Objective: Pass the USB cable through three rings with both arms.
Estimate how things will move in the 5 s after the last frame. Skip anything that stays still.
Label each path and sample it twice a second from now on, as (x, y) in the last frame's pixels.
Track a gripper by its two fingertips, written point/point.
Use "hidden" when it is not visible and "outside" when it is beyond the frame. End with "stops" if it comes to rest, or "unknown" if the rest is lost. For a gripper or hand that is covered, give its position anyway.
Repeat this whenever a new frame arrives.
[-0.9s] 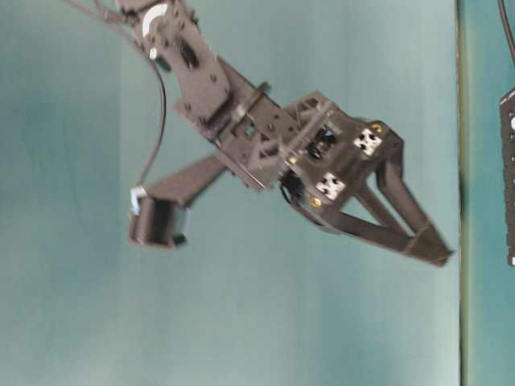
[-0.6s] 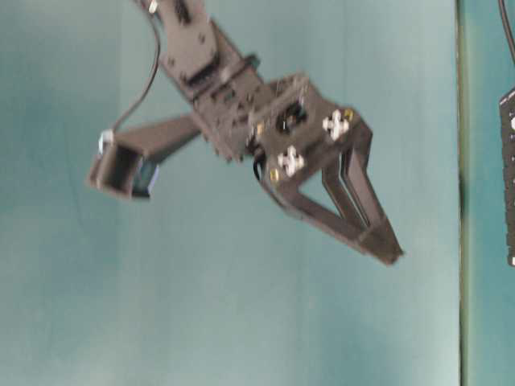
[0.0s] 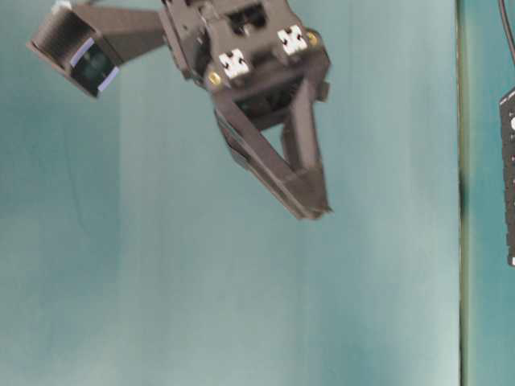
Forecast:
black robot gripper: (322, 213)/(306, 216) (309, 206)/(294, 211) (285, 208)/(276, 211) (243, 209)/(239, 209) (238, 206)/(234, 206) (240, 204)/(236, 205) (244, 203)/(240, 204) (246, 202)/(242, 203) (248, 201)/(244, 202) (256, 198)/(251, 200) (259, 198)/(253, 199)

